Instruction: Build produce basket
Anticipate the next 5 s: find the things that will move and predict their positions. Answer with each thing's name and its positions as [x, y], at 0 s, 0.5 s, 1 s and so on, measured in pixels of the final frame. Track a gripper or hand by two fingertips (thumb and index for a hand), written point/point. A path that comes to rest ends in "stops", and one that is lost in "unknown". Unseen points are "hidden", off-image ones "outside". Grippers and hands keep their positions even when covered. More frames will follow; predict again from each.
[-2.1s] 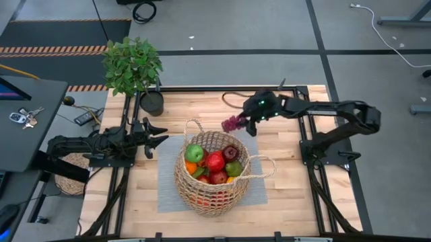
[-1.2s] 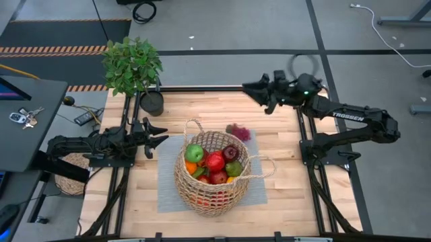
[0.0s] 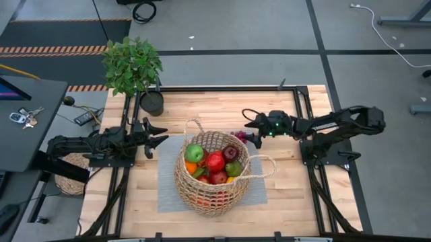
purple grape bunch: [238, 138] [238, 137] [235, 136] [234, 125] [228, 111] [222, 103] [214, 113] [216, 112] [212, 132] [210, 157] [209, 177]
robot's right gripper: [241, 136]/[244, 126] [233, 141]/[237, 130] [231, 139]/[234, 132] [230, 129]/[232, 124] [227, 110]/[228, 105] [220, 108]/[219, 103] [211, 120]/[210, 113] [211, 115]/[211, 117] [209, 130]/[211, 130] [205, 174]/[208, 173] [211, 186]/[214, 183]

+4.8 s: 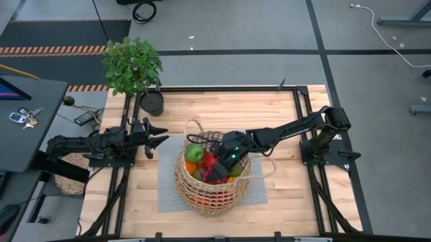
purple grape bunch: [209, 172] [207, 171] [210, 172] [215, 176] [218, 178] stops
robot's right gripper: [207, 182]/[209, 179] [210, 184]/[215, 183] [212, 182]/[218, 179] [216, 177]/[222, 170] [211, 179]/[212, 165] [209, 168]/[210, 153] [225, 142]/[227, 129] [253, 134]/[253, 124] [273, 143]/[268, 134] [277, 141]/[273, 133] [274, 133]/[272, 126]

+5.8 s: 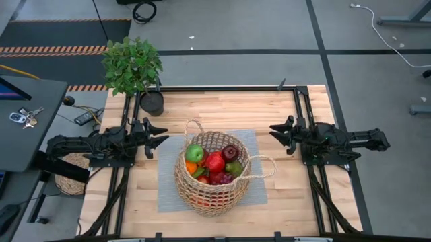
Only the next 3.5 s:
black computer mouse: [7, 216] [7, 216] [7, 216] [7, 216] [6, 217] [2, 224] [1, 224] [3, 219]
human hand: outside outside outside [0, 227]/[9, 217] [0, 219]/[10, 209] [0, 223]/[3, 214] [0, 224]/[6, 216] [0, 218]/[8, 211]

